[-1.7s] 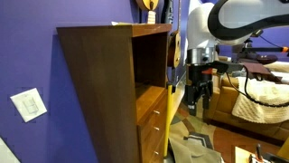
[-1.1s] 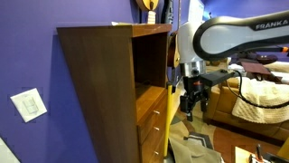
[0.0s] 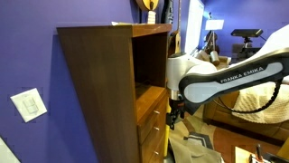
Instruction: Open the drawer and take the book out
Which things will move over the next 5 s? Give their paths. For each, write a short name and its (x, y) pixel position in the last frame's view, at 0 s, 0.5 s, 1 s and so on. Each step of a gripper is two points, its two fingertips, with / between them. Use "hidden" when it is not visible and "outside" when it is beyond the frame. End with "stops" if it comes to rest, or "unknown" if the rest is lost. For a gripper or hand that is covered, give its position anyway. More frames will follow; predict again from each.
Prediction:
gripper: (182, 118)/(173, 128) (173, 120)/(167, 131) (173, 124)/(169, 136) (172, 123)/(168, 135) (169, 123)/(164, 135) (166, 124)/(161, 135) (163, 127)/(159, 136) (159, 129)/(157, 133) (158, 130)/(157, 132) (158, 131)/(157, 132) (161, 132)/(160, 134)

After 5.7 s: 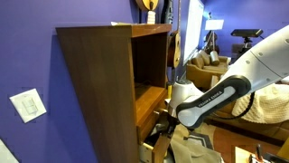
wooden drawer: (157, 138) (161, 138) (162, 138) (162, 138) (162, 138) (162, 138) (162, 138) (162, 138) (165, 139) (167, 139) (168, 139)
gray and black pouch with straps: (154, 133) (160, 135) (161, 136) (161, 136) (161, 136) (161, 136) (161, 136) (161, 136) (164, 138) (167, 140) (170, 141)
gripper: (170, 135)/(169, 137) (180, 141)/(178, 145) (189, 145)/(186, 157) (189, 129)/(185, 143) (182, 113)/(177, 125) (174, 111)/(168, 122) (170, 118)/(164, 129) (173, 128)/(169, 139) (180, 133)/(176, 144) (184, 135)/(181, 147) (187, 137)/(184, 149)

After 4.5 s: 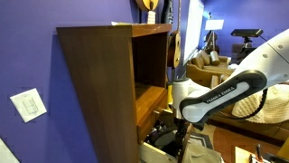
gripper: (184, 135)/(180, 147) (187, 137)/(184, 149) (187, 137)/(184, 149) (184, 125)/(181, 136) (183, 117)/(180, 126) (178, 118)/(176, 128) (173, 127)/(170, 139) (168, 130)/(163, 142) (173, 133)/(166, 145) (180, 137)/(174, 149) (186, 141)/(182, 155)

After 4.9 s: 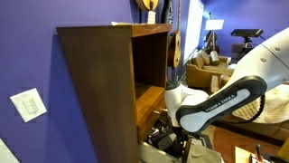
gripper: (186, 141)/(181, 154) (191, 142)/(188, 157) (187, 138)/(182, 152) (177, 136)/(171, 150) (172, 139)/(165, 153) (172, 140)/(166, 154) (172, 144)/(170, 150) (171, 144)/(171, 144) (170, 136)/(167, 142) (170, 133)/(165, 148) (171, 135)/(166, 150)

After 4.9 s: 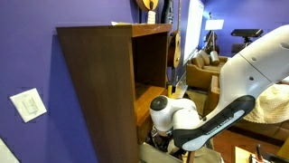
gray and black pouch with straps: (174, 144) (174, 144) (174, 145) (174, 145) (173, 145) (172, 144) (172, 141) (172, 138) (173, 136) (175, 133) (175, 130)
gripper: (171, 134)/(166, 150) (169, 138)/(164, 153) (169, 139)/(164, 153) (169, 139)/(164, 153) (168, 141)/(165, 149) (170, 139)/(169, 142) (175, 130)/(175, 130) (178, 127)/(178, 127) (180, 124)/(180, 124) (180, 122)/(180, 122) (180, 121)/(180, 121)

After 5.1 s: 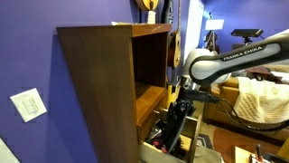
gray and black pouch with straps: (174, 129) (177, 130) (177, 128) (176, 121) (175, 114) (174, 105) (173, 96) (174, 91) (165, 93) (155, 97) (149, 97)
gripper: (179, 121)/(179, 121) (183, 123)/(183, 123) (183, 122)/(183, 122) (188, 119)/(188, 119) (186, 110)/(186, 110) (182, 98)/(182, 98) (181, 90)/(181, 90) (183, 84)/(183, 84) (175, 86)/(175, 86) (164, 92)/(164, 92) (159, 93)/(158, 92)

